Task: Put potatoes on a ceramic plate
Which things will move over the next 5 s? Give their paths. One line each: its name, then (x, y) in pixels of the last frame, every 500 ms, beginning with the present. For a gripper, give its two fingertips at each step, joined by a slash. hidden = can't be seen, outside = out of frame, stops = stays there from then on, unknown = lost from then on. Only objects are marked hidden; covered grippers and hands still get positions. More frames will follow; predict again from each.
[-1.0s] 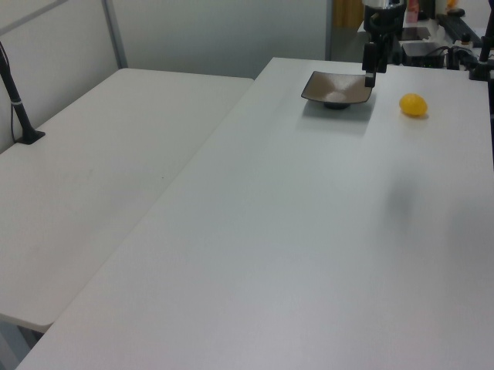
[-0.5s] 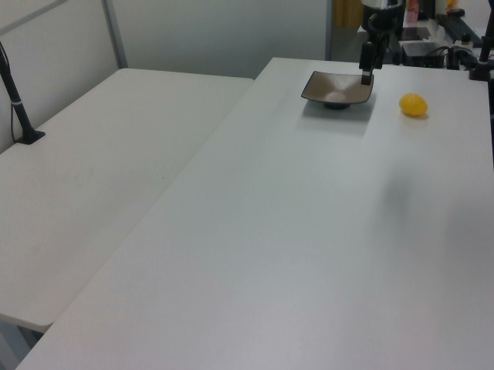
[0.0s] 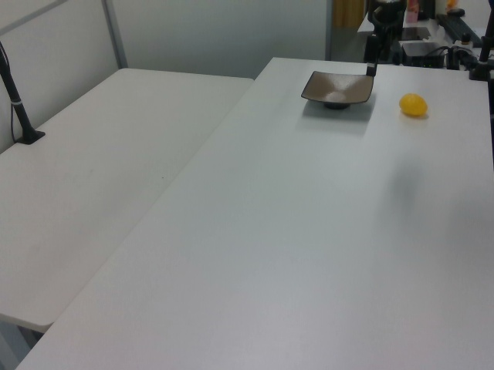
yellow potato: (413, 105) (413, 105) (413, 105) (413, 105) (413, 105) (413, 105) (412, 104) (410, 99) (401, 77) (385, 59) (365, 58)
gripper: (383, 62)/(371, 77) (396, 45)/(383, 60) (422, 46)/(406, 60) (418, 70)/(401, 81) (422, 85)/(405, 96) (422, 92)/(404, 103) (421, 102)/(406, 111) (418, 101)/(406, 108) (410, 80)/(396, 85) (393, 58)/(379, 59) (369, 63)/(355, 62)

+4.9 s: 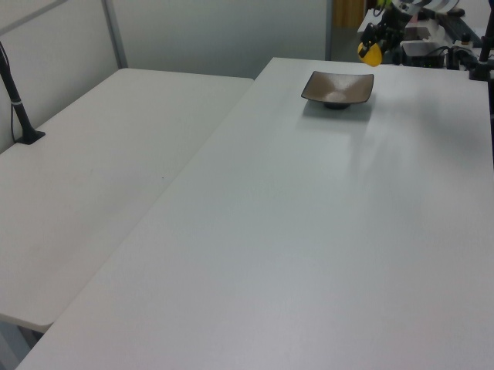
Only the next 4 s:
yellow potato: (370, 54) (351, 68) (345, 81) (341, 90) stops
gripper: (376, 59)/(361, 57) (358, 71)/(343, 70) (361, 71)/(342, 69) (359, 67)/(339, 65) (374, 67)/(355, 72) (389, 52)/(371, 63) (405, 50)/(391, 65) (390, 72)/(380, 88) (389, 80)/(379, 96)

